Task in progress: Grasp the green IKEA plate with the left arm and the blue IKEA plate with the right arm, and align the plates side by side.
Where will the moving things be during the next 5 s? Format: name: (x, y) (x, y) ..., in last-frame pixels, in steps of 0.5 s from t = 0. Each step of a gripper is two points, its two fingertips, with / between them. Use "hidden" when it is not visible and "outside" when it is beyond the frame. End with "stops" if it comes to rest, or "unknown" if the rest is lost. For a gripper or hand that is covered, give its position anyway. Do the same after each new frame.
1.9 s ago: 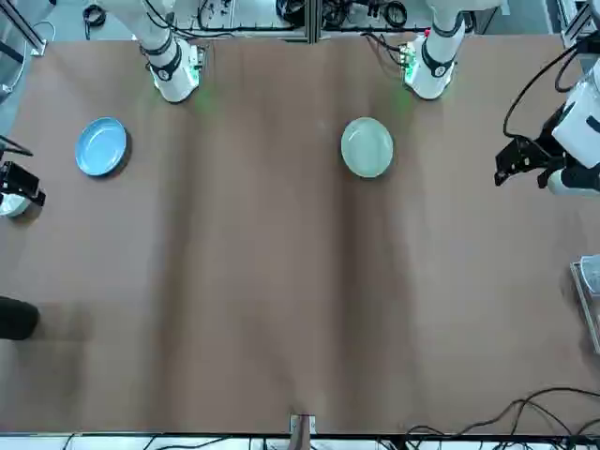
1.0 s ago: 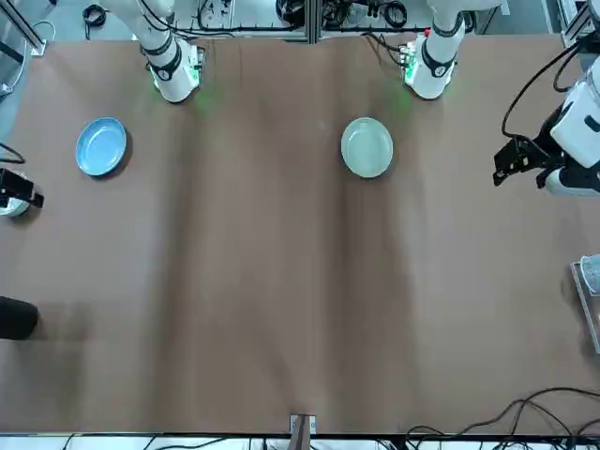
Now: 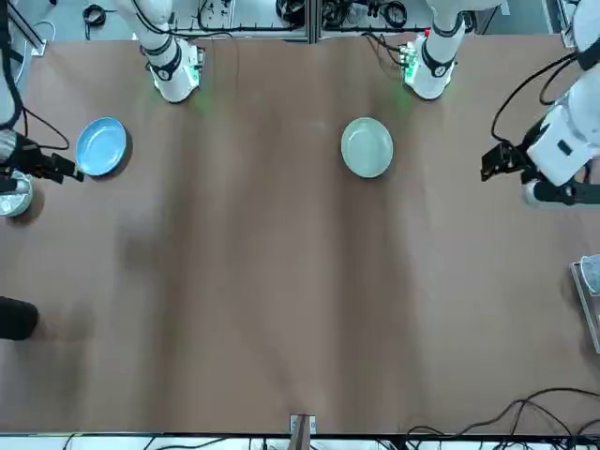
blue plate: (101, 146) (101, 146) (101, 146) (100, 148) (100, 154) (103, 163) (107, 171) (115, 178) (127, 184) (138, 194) (154, 204)
pale green plate: (367, 147) (367, 147) (367, 147) (367, 147) (365, 148) (363, 150) (360, 152) (353, 157) (345, 169) (337, 190) (324, 212)
left gripper: (82, 178)/(62, 182) (97, 167)/(83, 172) (106, 163)/(96, 168) (111, 166)/(102, 172) (116, 171)/(108, 176) (121, 175)/(114, 180) (127, 179)/(120, 184) (135, 185)/(129, 190) (146, 192)/(141, 198) (159, 199)/(155, 205) (176, 207)/(172, 214)
right gripper: (484, 180)/(524, 183) (443, 166)/(470, 174) (405, 159)/(423, 168) (377, 161)/(390, 166) (363, 166)/(375, 169) (355, 170)/(366, 174) (347, 175)/(356, 178) (340, 183)/(348, 186) (335, 195)/(341, 199) (324, 216)/(331, 219) (311, 236)/(318, 240)

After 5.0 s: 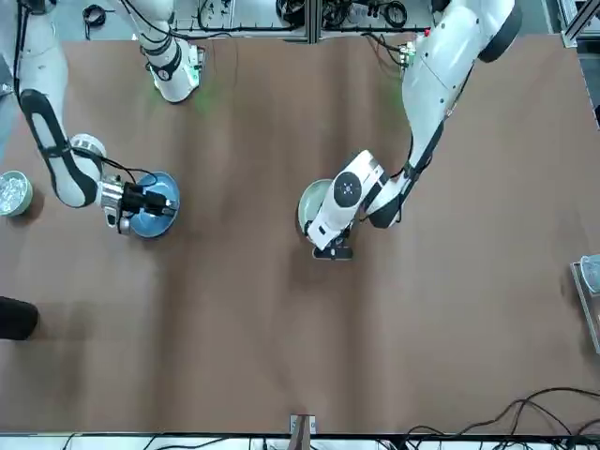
blue plate: (154, 204) (162, 208) (169, 211) (170, 211) (174, 211) (186, 213) (202, 216) (211, 221) (219, 225) stops
pale green plate: (324, 212) (322, 218) (321, 222) (321, 223) (319, 226) (316, 228) (312, 232) (307, 234) (302, 237) stops
left gripper: (176, 207)/(172, 214) (186, 212)/(181, 218) (191, 216)/(188, 222) (192, 218)/(188, 224) (196, 221)/(192, 227) (208, 223)/(203, 229) (225, 222)/(221, 230) (233, 226)/(230, 233) (242, 232)/(238, 239) stops
right gripper: (311, 236)/(318, 240) (303, 242)/(309, 246) (298, 245)/(305, 249) (293, 246)/(300, 249) (286, 247)/(294, 251) (280, 244)/(287, 248) (271, 240)/(278, 244) (265, 240)/(273, 244) (261, 240)/(268, 244) stops

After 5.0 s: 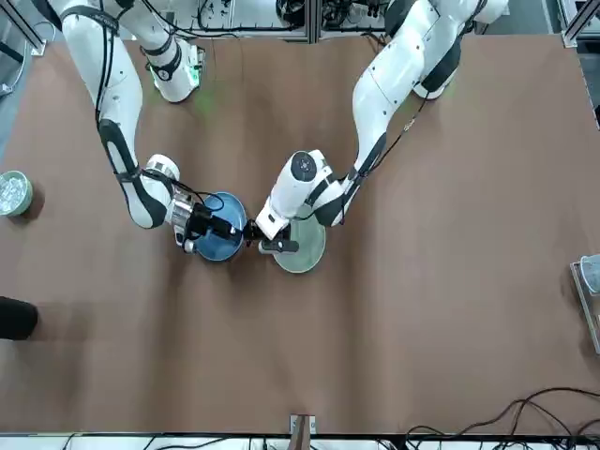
blue plate: (219, 227) (219, 227) (219, 227) (225, 228) (231, 230) (235, 232) (237, 233) (240, 233) stops
left gripper: (242, 233)/(238, 241) (242, 233)/(238, 241) (243, 233)/(238, 242) (247, 234)/(243, 241) (256, 235)/(252, 241) (260, 235)/(256, 243) (263, 235)/(259, 242) (265, 234)/(262, 241) (266, 237)/(262, 245) stops
right gripper: (258, 241)/(265, 245) (257, 242)/(265, 245) (262, 250)/(276, 252) (287, 249)/(306, 252) (333, 242)/(358, 243) (391, 230)/(427, 231) (439, 215)/(478, 216) (487, 200)/(530, 202) (498, 175)/(541, 175) (507, 165)/(549, 163) (508, 166)/(550, 166)

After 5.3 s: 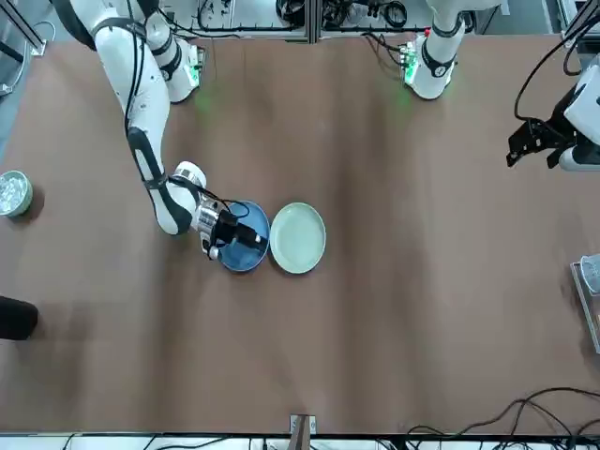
left gripper: (267, 242)/(262, 249) (268, 244)/(263, 251) (268, 246)/(263, 253) (268, 247)/(263, 254) (266, 251)/(262, 259) (261, 252)/(256, 262) (241, 248)/(233, 265) (182, 244)/(165, 262) (108, 226)/(77, 236) (58, 195)/(19, 200) (37, 178)/(2, 177)

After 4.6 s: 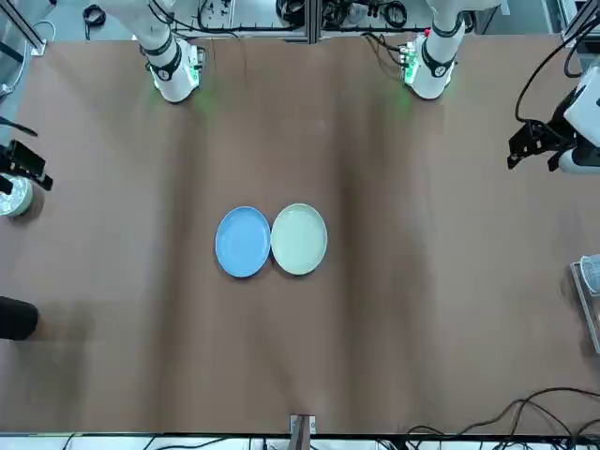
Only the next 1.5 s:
left gripper: (50, 188)/(8, 193) (34, 175)/(0, 172) (31, 177)/(0, 173) (40, 181)/(0, 176)

